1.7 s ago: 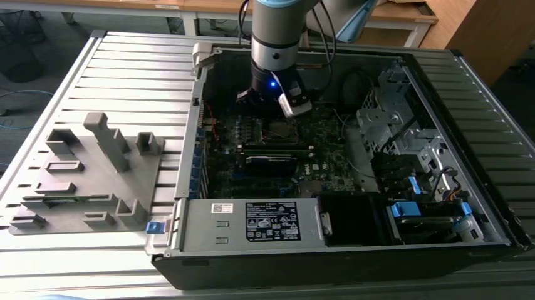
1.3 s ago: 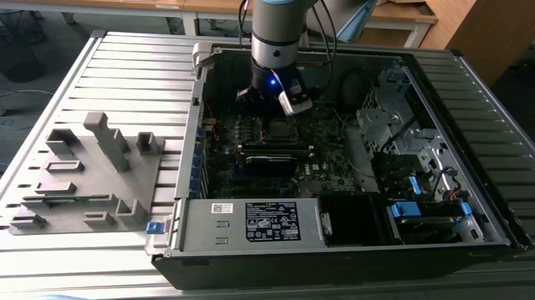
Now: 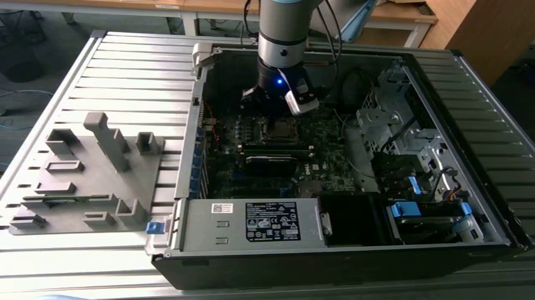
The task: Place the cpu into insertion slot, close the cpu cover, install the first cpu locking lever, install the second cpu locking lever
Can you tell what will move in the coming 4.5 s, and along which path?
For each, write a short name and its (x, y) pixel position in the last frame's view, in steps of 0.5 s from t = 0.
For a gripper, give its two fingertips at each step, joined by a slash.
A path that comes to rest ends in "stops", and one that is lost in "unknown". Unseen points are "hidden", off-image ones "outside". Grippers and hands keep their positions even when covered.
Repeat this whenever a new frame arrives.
gripper: (273, 123)/(273, 123) (277, 123)/(277, 123) (281, 123)/(281, 123) (281, 120)/(281, 120) (281, 119)/(281, 119) stops

